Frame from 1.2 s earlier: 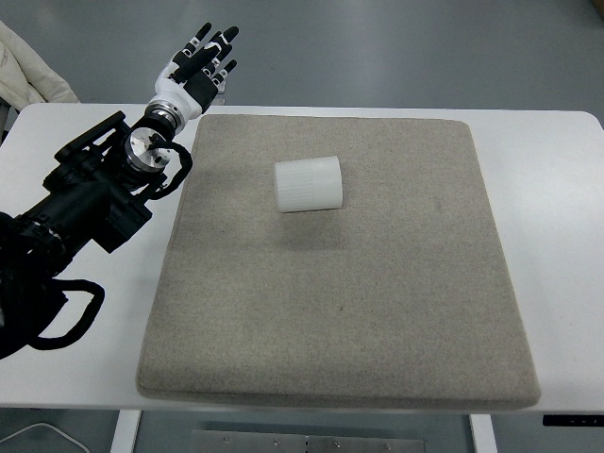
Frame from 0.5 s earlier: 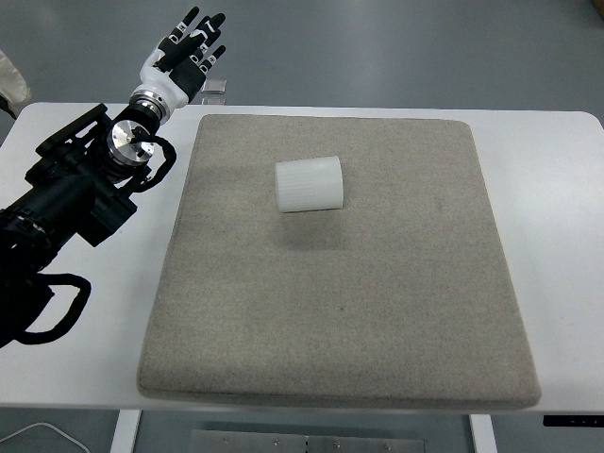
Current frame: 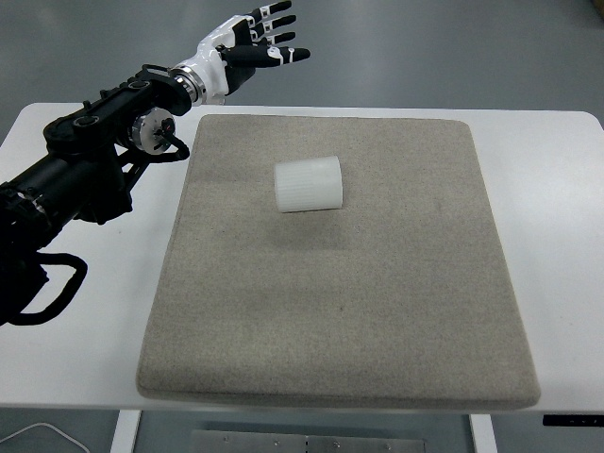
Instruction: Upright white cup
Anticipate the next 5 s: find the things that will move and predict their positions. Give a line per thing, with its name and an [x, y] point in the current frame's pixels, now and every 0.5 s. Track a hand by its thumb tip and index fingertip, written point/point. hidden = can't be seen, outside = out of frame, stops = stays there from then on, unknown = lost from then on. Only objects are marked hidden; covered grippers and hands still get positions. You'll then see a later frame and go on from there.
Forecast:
white cup: [309, 184] [309, 184] [309, 184] [309, 184] [308, 185] [305, 185] [312, 167] [327, 129] [310, 111] [284, 105] [284, 144]
black and white robot hand: [309, 54]/[290, 4] [331, 128]/[338, 67] [334, 173]/[354, 108] [328, 200]/[354, 139] [324, 213]/[351, 155] [320, 213]/[347, 163] [329, 191]/[352, 143] [347, 144]/[357, 89] [323, 117]/[325, 61] [289, 108]/[290, 50] [291, 152]/[296, 94]

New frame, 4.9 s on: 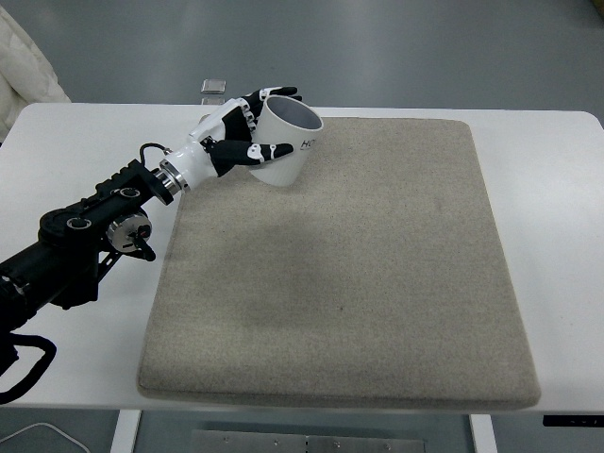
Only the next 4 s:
white cup: [285, 141] [281, 154] [283, 161] [292, 168] [293, 166] [285, 169] stops
black and white robot hand: [292, 148]/[296, 90] [289, 164]/[294, 108] [293, 172]/[298, 116] [304, 177]/[305, 125] [302, 173]/[300, 118] [294, 163]/[286, 98] [277, 122]/[268, 59] [250, 41]/[228, 0] [221, 36]/[192, 23]

